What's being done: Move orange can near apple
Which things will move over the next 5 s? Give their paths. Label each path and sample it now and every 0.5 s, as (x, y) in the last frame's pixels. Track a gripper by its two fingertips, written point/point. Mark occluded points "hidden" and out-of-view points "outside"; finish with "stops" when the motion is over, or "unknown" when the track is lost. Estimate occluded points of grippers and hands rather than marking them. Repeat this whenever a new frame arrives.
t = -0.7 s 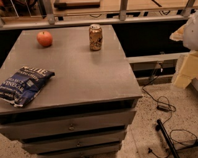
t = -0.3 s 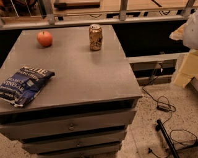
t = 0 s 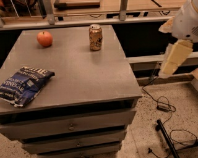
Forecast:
orange soda can: (96, 37) (96, 37) (96, 37) (96, 37) (96, 37) (95, 37) (93, 37) (92, 37) (82, 32) (70, 26) (66, 27)
robot gripper with yellow fingers: (162, 76)/(159, 30) (131, 53)/(132, 20) (119, 40)/(123, 10) (112, 38)/(117, 10) (100, 38)/(108, 13) (91, 37)/(99, 17) (88, 35)/(94, 20) (86, 33)/(89, 23) (75, 27)/(77, 18) (63, 22)/(65, 13) (58, 23)/(59, 15)

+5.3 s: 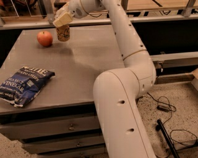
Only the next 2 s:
orange soda can: (62, 29) (61, 31) (60, 33) (59, 33) (58, 34)
robot gripper with yellow fingers: (54, 25)/(56, 17) (53, 26)/(56, 18) (55, 27)/(58, 16) (58, 27)/(62, 12) (62, 28)/(66, 7)

